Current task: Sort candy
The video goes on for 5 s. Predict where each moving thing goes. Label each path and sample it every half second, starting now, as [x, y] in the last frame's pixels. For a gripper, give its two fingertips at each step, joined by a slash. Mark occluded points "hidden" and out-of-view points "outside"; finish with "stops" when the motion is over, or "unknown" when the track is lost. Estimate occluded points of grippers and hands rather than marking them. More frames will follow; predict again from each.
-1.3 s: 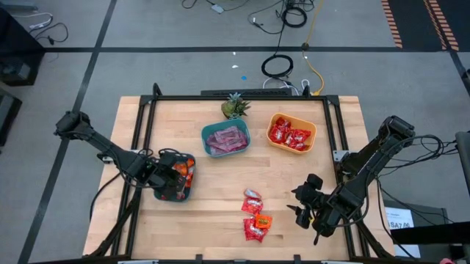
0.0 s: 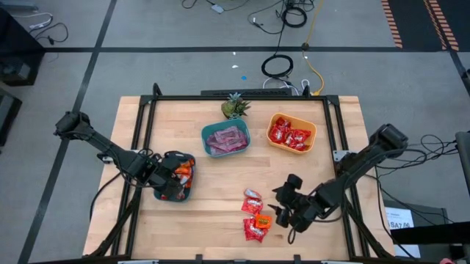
red candy packet: [252, 206] [252, 206] [251, 205] [251, 205] [249, 200] [272, 156] [295, 135] stops
robot's left gripper: [175, 171]/[181, 180] [176, 170]/[182, 179] [193, 168]/[195, 179] [195, 175]/[196, 187] [196, 177]/[197, 189] [196, 181]/[197, 193] stops
robot's right gripper: [268, 204]/[273, 191] [255, 211]/[257, 198] [249, 209]/[252, 197] [249, 208]/[252, 198] [246, 206]/[247, 203] [267, 156]/[269, 154] [301, 130]/[303, 129] [300, 130]/[302, 129] [296, 131]/[306, 127] [294, 133]/[306, 128] [282, 134]/[290, 128]

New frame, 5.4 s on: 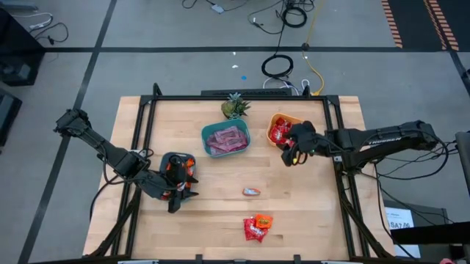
small silver and orange candy: [251, 191] [251, 191] [251, 191] [251, 191] [251, 191] [251, 191] [251, 189] [249, 184] [236, 180] [207, 178] [178, 175]
robot's left gripper: [199, 183]/[199, 195] [199, 181]/[200, 193] [201, 179]/[201, 192] [207, 171]/[208, 184] [231, 171]/[234, 183] [253, 180]/[253, 192] [251, 187]/[251, 197] [248, 190]/[249, 193] [232, 169]/[233, 172] [186, 162]/[188, 163] [175, 169]/[177, 171]
robot's right gripper: [276, 143]/[282, 136] [279, 149]/[285, 141] [285, 161]/[290, 153] [288, 176]/[293, 167] [283, 192]/[287, 182] [284, 208]/[288, 198] [286, 211]/[290, 202] [287, 211]/[291, 202] [286, 209]/[290, 200] stops

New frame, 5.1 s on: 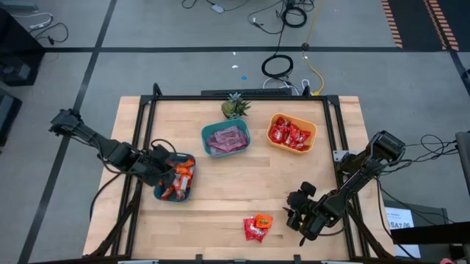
orange candy packet: [263, 221] [263, 221] [263, 221] [263, 221] [263, 221] [263, 221] [263, 221] [263, 221] [263, 221] [265, 217] [257, 198]
red candy packet: [256, 231] [256, 231] [256, 231] [256, 231] [256, 231] [256, 231] [256, 231] [256, 231] [257, 230] [257, 225] [257, 221]
robot's left gripper: [174, 168]/[176, 171] [173, 167]/[179, 174] [173, 166]/[180, 175] [190, 174]/[188, 189] [190, 173]/[189, 187] [194, 167]/[193, 181] [223, 171]/[222, 186] [263, 194]/[260, 209] [269, 213]/[265, 227] [264, 212]/[263, 218] [267, 199]/[267, 201]
robot's right gripper: [283, 207]/[287, 197] [283, 207]/[287, 197] [283, 207]/[287, 197] [282, 208]/[287, 198] [282, 209]/[286, 200] [281, 211]/[285, 202] [280, 211]/[285, 203] [280, 211]/[285, 203] [283, 215]/[286, 206] stops

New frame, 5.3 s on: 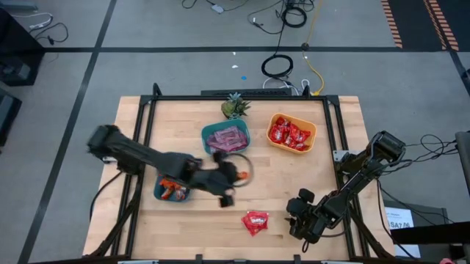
orange candy packet: [241, 176] [187, 161] [176, 161] [171, 162] [171, 165] [171, 166] [171, 167] [171, 167] [171, 167] [171, 167] hidden
red candy packet: [257, 219] [257, 219] [257, 219] [257, 219] [257, 219] [257, 219] [257, 219] [257, 219] [257, 219] [261, 209] [271, 184]
robot's left gripper: [245, 176]/[246, 179] [190, 162]/[191, 164] [174, 159]/[175, 161] [173, 162]/[174, 164] [172, 161]/[175, 170] [172, 161]/[175, 170] [173, 162]/[176, 172] stops
robot's right gripper: [285, 218]/[288, 208] [284, 217]/[288, 207] [282, 215]/[286, 206] [277, 209]/[282, 201] [275, 207]/[281, 200] [275, 208]/[280, 200] [270, 209]/[275, 201] [258, 210]/[261, 199] [256, 222]/[258, 212] [259, 218]/[259, 217] [261, 206]/[261, 206]

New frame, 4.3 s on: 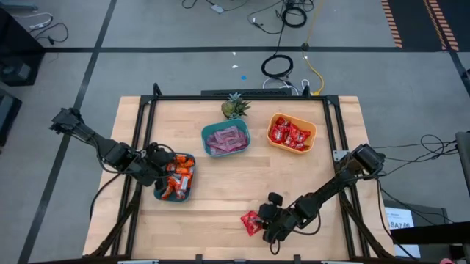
red candy packet: [257, 219] [267, 194] [277, 169] [287, 144] [286, 141] [284, 137] [283, 133] stops
robot's left gripper: [174, 162]/[177, 172] [174, 162]/[177, 172] [183, 166]/[184, 177] [188, 170]/[189, 181] [192, 164]/[193, 175] [191, 153]/[192, 164] [181, 148]/[180, 159] [183, 148]/[182, 159] stops
robot's right gripper: [257, 220]/[258, 215] [258, 217]/[258, 216] [269, 181]/[269, 181] [288, 145]/[288, 145] [292, 129]/[292, 129] [288, 127]/[288, 127] [288, 125]/[289, 125] [288, 127]/[288, 126] [288, 127]/[288, 126] [288, 126]/[290, 125] [282, 124]/[287, 120]

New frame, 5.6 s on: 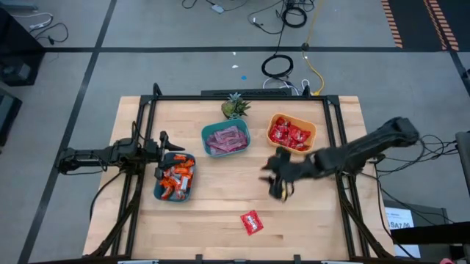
red candy packet: [252, 222] [251, 222] [249, 222] [251, 218] [261, 193] [280, 150] [291, 133] stops
robot's right gripper: [260, 176]/[262, 168] [252, 215]/[253, 207] [251, 224]/[251, 216] [252, 220]/[252, 219] [258, 203]/[258, 203] [284, 148]/[284, 148] [298, 126]/[298, 126] [295, 128]/[301, 124] [280, 141]/[284, 136] [275, 172]/[275, 164] [280, 165]/[281, 156]

